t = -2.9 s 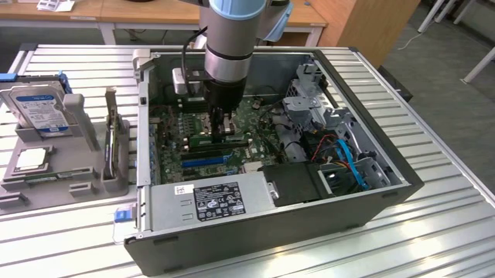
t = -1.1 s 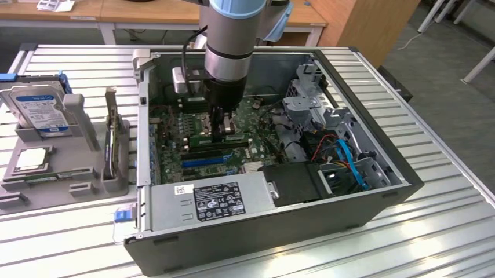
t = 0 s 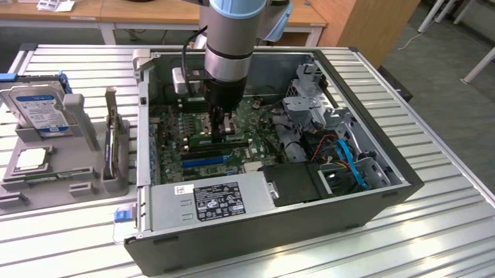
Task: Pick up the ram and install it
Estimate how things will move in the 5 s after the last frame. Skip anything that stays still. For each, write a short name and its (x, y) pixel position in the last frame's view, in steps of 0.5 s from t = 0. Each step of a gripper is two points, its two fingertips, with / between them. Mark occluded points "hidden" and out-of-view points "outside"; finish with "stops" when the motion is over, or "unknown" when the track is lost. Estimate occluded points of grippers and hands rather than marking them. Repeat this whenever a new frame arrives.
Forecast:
green RAM stick: (217, 140) (217, 140) (217, 140) (217, 140) (217, 141) (217, 141) (217, 140) (217, 138) (217, 136) (218, 133) (219, 127)
gripper: (215, 142)/(215, 143) (215, 142)/(216, 143) (215, 142)/(215, 143) (215, 142)/(215, 143) (215, 142)/(216, 143) (215, 143)/(216, 144) (215, 143)/(216, 144) (215, 142)/(216, 143) (216, 139)/(216, 140) (216, 137)/(216, 138) (217, 131)/(217, 132)

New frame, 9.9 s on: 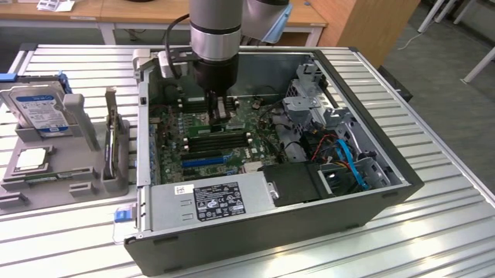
green RAM stick: (217, 128) (216, 130) (216, 132) (216, 133) (216, 135) (216, 136) stops
gripper: (214, 131)/(215, 132) (214, 132)/(215, 133) (214, 135)/(214, 136) (214, 138)/(214, 139) stops

